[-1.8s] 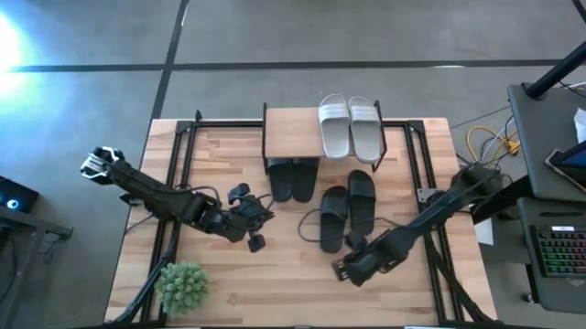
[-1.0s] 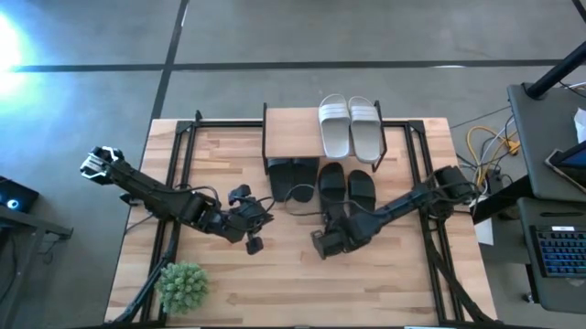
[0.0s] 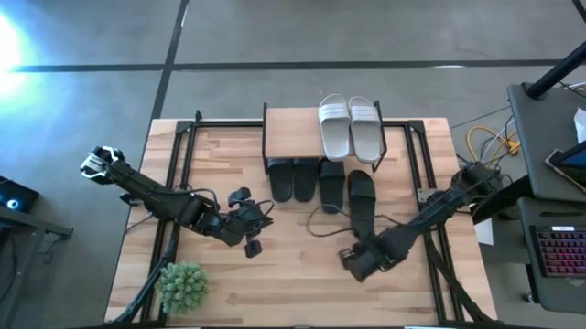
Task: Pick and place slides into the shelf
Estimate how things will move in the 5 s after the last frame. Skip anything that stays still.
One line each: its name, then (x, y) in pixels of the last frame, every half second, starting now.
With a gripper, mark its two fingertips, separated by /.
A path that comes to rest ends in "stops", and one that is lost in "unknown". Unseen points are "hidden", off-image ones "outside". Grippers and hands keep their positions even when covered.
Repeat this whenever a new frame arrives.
black slide sandal: (331, 183) (331, 183) (331, 183) (331, 180) (331, 178) (331, 171) stops
black slide sandal: (362, 202) (362, 202) (360, 181) (360, 180) (360, 178) (360, 178) (360, 177) (358, 169) stops
robot's right gripper: (355, 250)/(356, 250) (366, 237)/(368, 237) (360, 214)/(361, 214) (346, 222)/(347, 221) (333, 210)/(334, 210) (334, 212)/(335, 212) (358, 209)/(359, 209) (355, 208)/(357, 207) (364, 199)/(364, 199) (365, 205)/(365, 205) (358, 201)/(358, 201)

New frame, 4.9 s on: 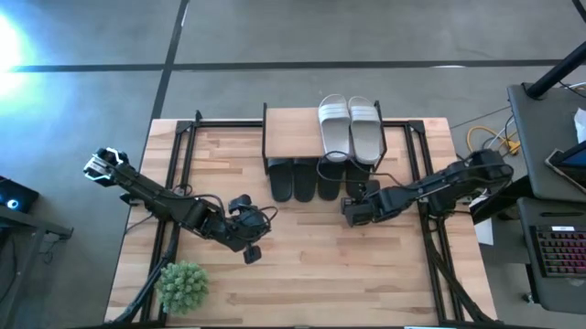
black slide sandal: (331, 171) (331, 171) (331, 171) (331, 171) (331, 169) (330, 154) stops
black slide sandal: (358, 169) (357, 158) stops
black slide sandal: (305, 173) (305, 173) (305, 173) (305, 173) (305, 173) (305, 173) (305, 173) (306, 160) (306, 154) stops
robot's left gripper: (271, 229)/(271, 230) (269, 228)/(270, 230) (269, 229)/(269, 230) (268, 229)/(269, 230) (268, 229)/(268, 230) (268, 229)/(268, 230) (267, 229)/(267, 230) (265, 229)/(266, 230) (264, 228)/(264, 229) (253, 220)/(253, 221) (243, 211)/(243, 212)
robot's right gripper: (358, 205)/(358, 205) (359, 182)/(359, 182) (357, 180)/(357, 180) (335, 202)/(335, 202) (329, 192)/(329, 192) (322, 190)/(322, 190) (300, 208)/(300, 208) (302, 189)/(302, 189) (298, 195)/(298, 195) (287, 206)/(287, 206) (275, 193)/(275, 193)

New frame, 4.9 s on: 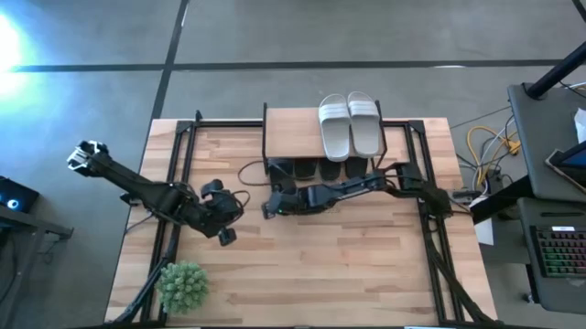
black slide sandal: (281, 170) (281, 163) (281, 156) stops
robot's left gripper: (244, 211)/(244, 212) (240, 210)/(240, 211) (240, 209)/(240, 210) (259, 208)/(259, 209) (244, 162)/(244, 163) (221, 159)/(222, 160) (221, 170)/(221, 170) (223, 170)/(223, 171) (219, 188)/(219, 189) (229, 197)/(229, 198) (230, 199)/(230, 200)
robot's right gripper: (275, 201)/(275, 201) (271, 177)/(271, 177) (300, 213)/(300, 213) (345, 219)/(345, 219) (337, 176)/(337, 176) (380, 173)/(380, 173) (379, 177)/(379, 177) (376, 171)/(376, 171) (371, 188)/(371, 188) stops

